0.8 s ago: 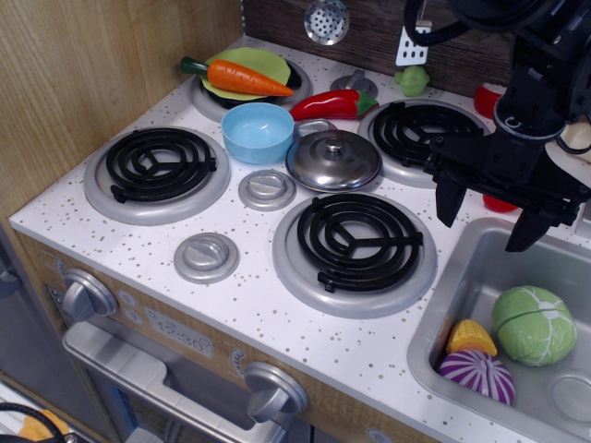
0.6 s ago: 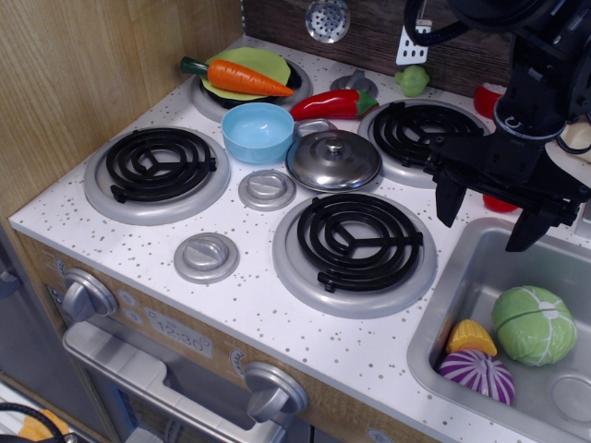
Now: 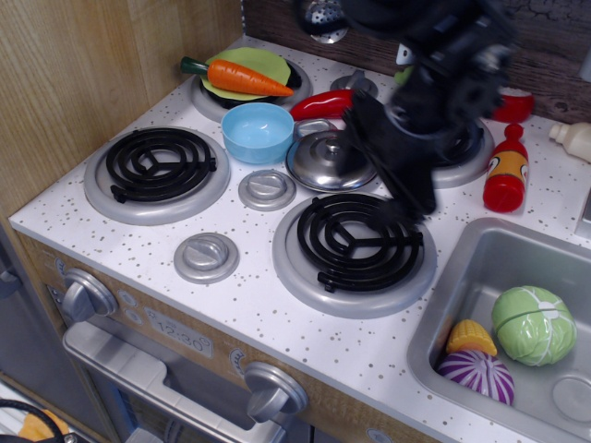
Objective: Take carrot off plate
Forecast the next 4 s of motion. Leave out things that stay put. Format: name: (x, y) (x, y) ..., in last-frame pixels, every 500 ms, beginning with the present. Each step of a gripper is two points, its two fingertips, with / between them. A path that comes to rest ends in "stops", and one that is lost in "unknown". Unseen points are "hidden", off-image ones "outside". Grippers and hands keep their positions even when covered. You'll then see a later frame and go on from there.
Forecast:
orange toy carrot: (237, 78) (237, 78) (237, 78) (237, 78) (237, 78) (234, 82) (204, 66) (178, 111) (162, 138)
black robot gripper: (343, 175)/(375, 230) (258, 130)/(287, 124) (206, 100)/(234, 58) (206, 94)/(233, 54) (217, 98)/(236, 64) (215, 100)/(229, 74) (187, 86)/(199, 60) (174, 132)/(174, 105) (166, 160)/(159, 132)

